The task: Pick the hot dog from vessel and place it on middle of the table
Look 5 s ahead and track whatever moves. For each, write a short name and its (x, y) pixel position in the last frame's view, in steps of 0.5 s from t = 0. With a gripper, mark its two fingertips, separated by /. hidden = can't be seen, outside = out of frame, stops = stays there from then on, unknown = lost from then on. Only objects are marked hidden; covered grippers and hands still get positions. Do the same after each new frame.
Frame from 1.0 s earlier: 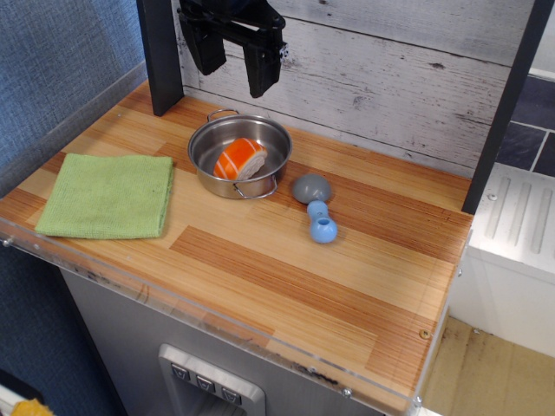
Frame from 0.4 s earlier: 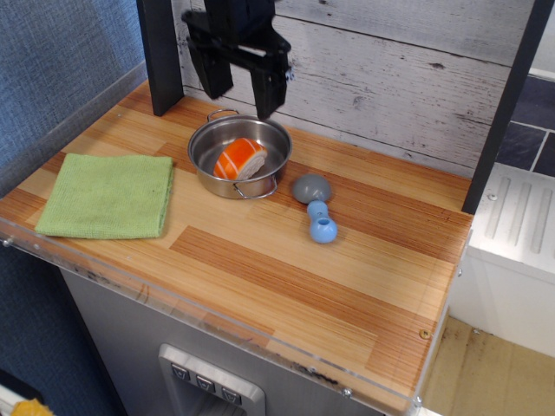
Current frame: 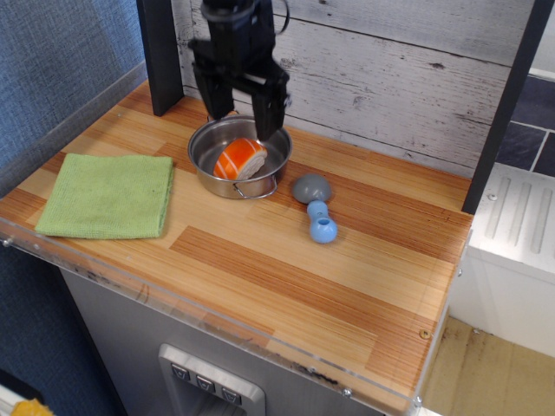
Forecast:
orange and white toy salmon sushi: (240, 161) (240, 161) (239, 161) (237, 158) (237, 140) (230, 105) (219, 84) (213, 142) (225, 198) (232, 233) (235, 261)
black robot gripper: (220, 116)/(266, 138) (214, 144)/(258, 165) (217, 165)/(252, 181) (218, 163)/(249, 177) (218, 145)/(251, 159) (210, 112)/(247, 128) (198, 92)/(238, 110) (188, 148)/(229, 168) (203, 202)/(240, 225) (210, 237)/(243, 260) (214, 263)/(245, 287)

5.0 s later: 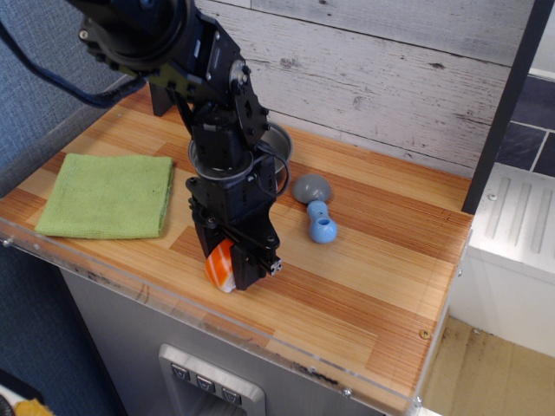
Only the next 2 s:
black robot gripper: (214, 263)/(245, 287) (213, 259)/(251, 287) (211, 252)/(255, 287) (207, 195)/(253, 232) (199, 168)/(247, 206)

